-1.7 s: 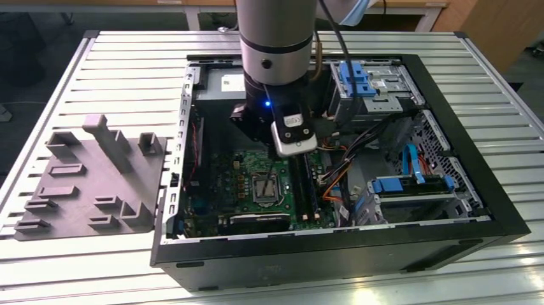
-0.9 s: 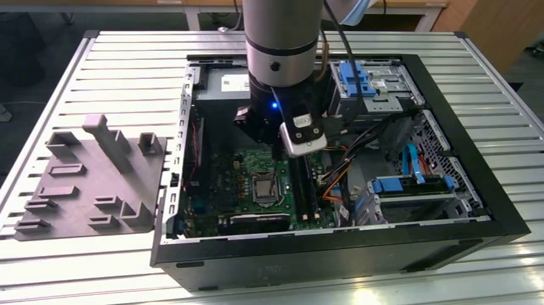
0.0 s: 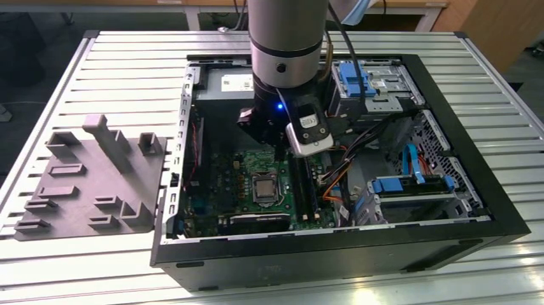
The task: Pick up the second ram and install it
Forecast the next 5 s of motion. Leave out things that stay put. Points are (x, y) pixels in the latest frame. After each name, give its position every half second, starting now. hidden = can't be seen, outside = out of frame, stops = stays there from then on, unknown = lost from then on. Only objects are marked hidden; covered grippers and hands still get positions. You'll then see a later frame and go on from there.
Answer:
RAM stick: (280, 174) (281, 174) (282, 174) (283, 174) (285, 175) (287, 176) (289, 176) (291, 176) stops

